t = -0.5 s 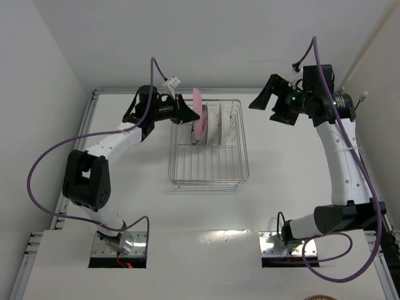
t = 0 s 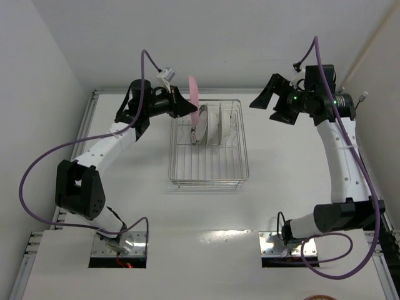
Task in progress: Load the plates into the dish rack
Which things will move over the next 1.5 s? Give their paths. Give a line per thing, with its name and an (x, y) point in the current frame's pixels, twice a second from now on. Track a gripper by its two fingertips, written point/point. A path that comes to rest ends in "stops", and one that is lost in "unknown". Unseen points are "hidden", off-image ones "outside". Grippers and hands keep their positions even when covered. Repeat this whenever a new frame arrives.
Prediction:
pink plate: (194, 102) (188, 116) (185, 124) (184, 124)
robot's left gripper: (197, 107)/(197, 107) (192, 123)/(192, 123) (186, 130)/(195, 132) (185, 112)/(199, 115)

